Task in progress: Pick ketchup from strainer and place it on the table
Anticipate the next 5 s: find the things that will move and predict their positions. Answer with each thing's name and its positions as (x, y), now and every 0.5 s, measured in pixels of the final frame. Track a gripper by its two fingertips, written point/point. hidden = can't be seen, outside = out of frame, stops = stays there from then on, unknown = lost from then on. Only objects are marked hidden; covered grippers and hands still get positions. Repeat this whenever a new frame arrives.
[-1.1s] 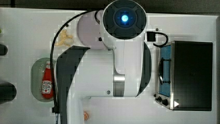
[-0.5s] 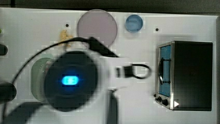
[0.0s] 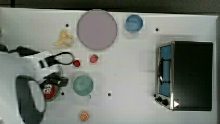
red ketchup bottle: (48, 81) (49, 81) (49, 81) (50, 81) (50, 79) (50, 78) (47, 80) (26, 81) (37, 58) hidden hidden
gripper: (63, 80)/(42, 74) (36, 89)/(16, 88) (40, 87)/(22, 87) (52, 91)/(37, 90) (54, 85)/(39, 83) (51, 83)/(41, 82) (49, 87)/(39, 85) (26, 88)/(13, 85) (37, 64)/(24, 59) (92, 46)/(80, 40) (127, 49)/(116, 43)

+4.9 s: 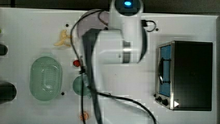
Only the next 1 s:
gripper: (123, 48)/(111, 41) (129, 58)/(119, 52) (119, 66)/(109, 61)

